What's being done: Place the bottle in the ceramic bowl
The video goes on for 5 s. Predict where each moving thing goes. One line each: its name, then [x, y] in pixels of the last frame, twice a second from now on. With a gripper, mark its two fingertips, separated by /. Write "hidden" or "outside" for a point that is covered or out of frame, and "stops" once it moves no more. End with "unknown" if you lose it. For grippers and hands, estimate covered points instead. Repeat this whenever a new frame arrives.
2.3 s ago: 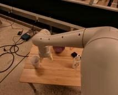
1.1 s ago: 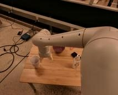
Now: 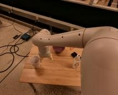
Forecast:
robot's right gripper: [41, 63]/[53, 62] [42, 63]/[54, 62] [51, 58]/[62, 57] [59, 56]/[70, 55] [65, 54]/[75, 55] [72, 53]/[83, 55] [72, 55]/[84, 58] [72, 57]/[83, 59] [72, 58]/[83, 60] [71, 58]/[82, 60] [72, 59]/[82, 61]

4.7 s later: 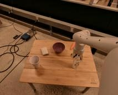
clear plastic bottle: [76, 62] [76, 62] [76, 61] [75, 59] [71, 53] [66, 47] [62, 42] [61, 41] [59, 42] [59, 43] [60, 43]
robot's right gripper: [72, 59]/[82, 61] [72, 60]/[82, 61] [75, 60]/[77, 60] [75, 57]/[76, 58] [70, 52]/[71, 52] [64, 46]/[65, 46] [62, 42]/[62, 42] [60, 41]/[61, 41] [60, 42]/[60, 42] [59, 43]/[59, 43] [60, 45]/[61, 45]

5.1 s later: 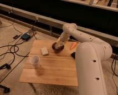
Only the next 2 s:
clear plastic bottle: [60, 44] [61, 45] [61, 45] [61, 45] [61, 47]
robot's right gripper: [62, 47]/[62, 47] [63, 49]/[64, 50] [59, 49]/[67, 50] [56, 48]/[66, 49] [55, 49]/[65, 50]

